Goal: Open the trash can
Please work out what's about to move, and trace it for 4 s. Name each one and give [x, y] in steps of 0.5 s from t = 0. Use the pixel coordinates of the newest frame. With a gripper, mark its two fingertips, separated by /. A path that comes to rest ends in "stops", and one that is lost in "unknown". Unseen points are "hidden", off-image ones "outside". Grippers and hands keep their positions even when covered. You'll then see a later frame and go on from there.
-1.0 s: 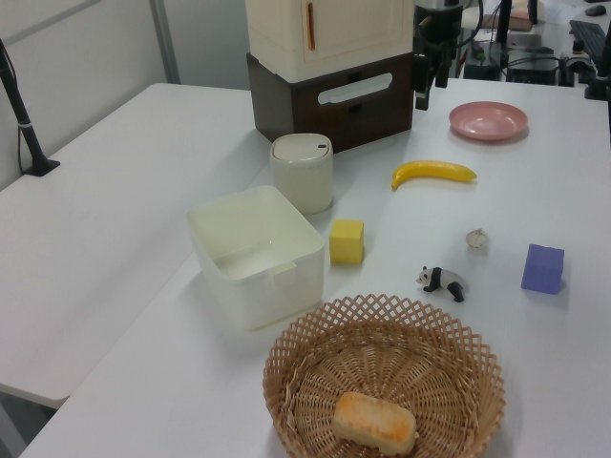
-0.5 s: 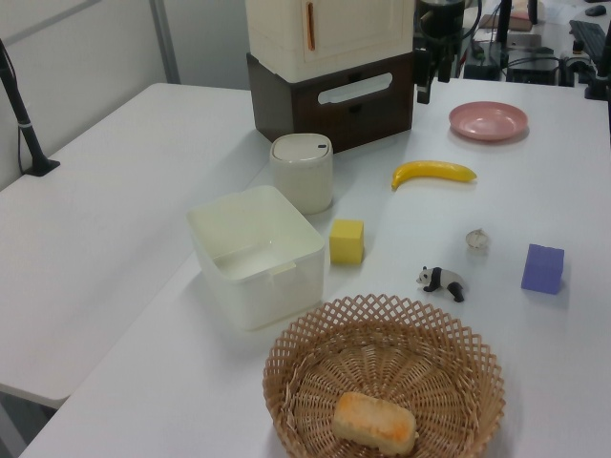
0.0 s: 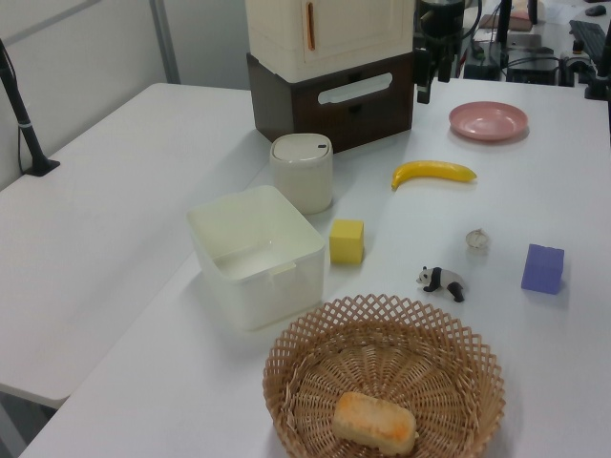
robot gripper: [423, 102]/[444, 80] [421, 113]/[442, 90] [425, 117]/[436, 106] [392, 101]/[396, 97] [332, 88]/[335, 85] [301, 103]/[304, 100] [307, 118]/[310, 116] [314, 142]/[316, 139] [317, 116]/[320, 113]

